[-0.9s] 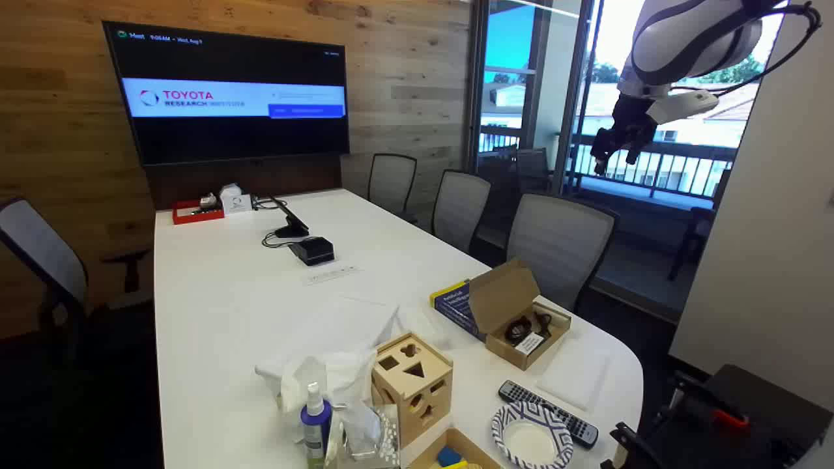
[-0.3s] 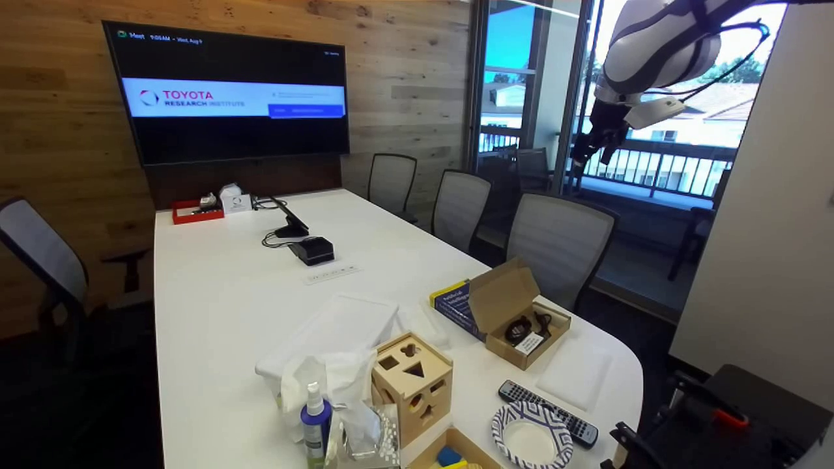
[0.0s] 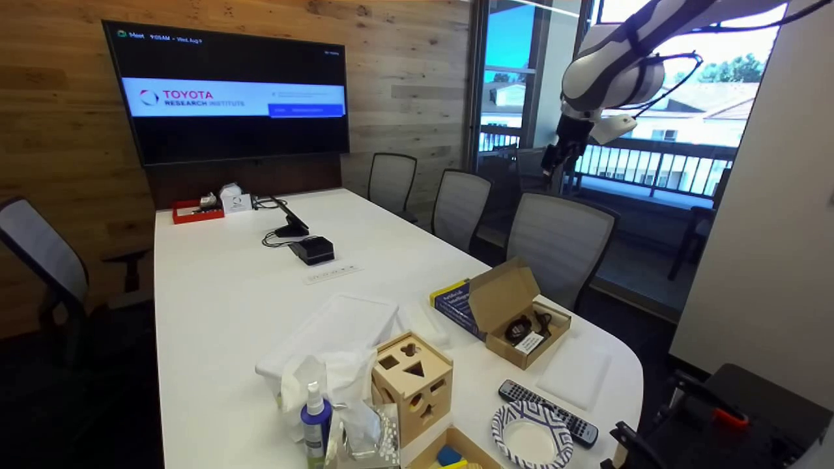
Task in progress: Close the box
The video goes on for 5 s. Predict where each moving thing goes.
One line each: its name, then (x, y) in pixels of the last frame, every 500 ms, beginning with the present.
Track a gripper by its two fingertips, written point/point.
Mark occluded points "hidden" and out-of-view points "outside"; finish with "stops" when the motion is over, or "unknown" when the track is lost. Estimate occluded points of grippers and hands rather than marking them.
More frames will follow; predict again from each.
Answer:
brown cardboard box: (519, 318) (519, 318) (519, 318) (519, 318) (520, 317) (522, 318) (524, 320) (526, 325) (528, 330) stops
gripper: (567, 171)/(548, 182) (522, 204)/(508, 212) (507, 238)/(493, 245) (498, 260)/(485, 265) (504, 274)/(492, 277) (507, 287)/(495, 288) (511, 283)/(496, 284) (519, 296)/(503, 295) (532, 301)/(512, 302) (538, 307)/(515, 312) (545, 315)/(520, 322)

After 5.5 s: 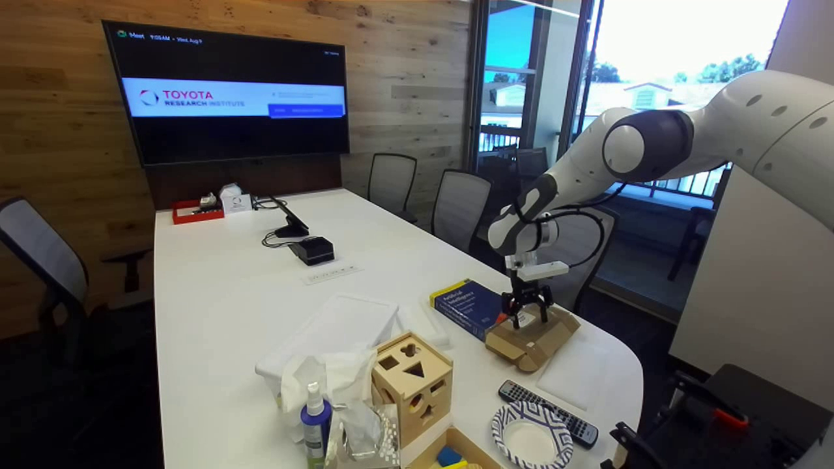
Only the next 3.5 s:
gripper: (543, 321)/(518, 328) (543, 323)/(517, 329) (544, 329)/(519, 336) (544, 330)/(518, 336) (538, 321)/(513, 326) (533, 300)/(509, 306) (534, 264)/(511, 271) (537, 244)/(515, 250)

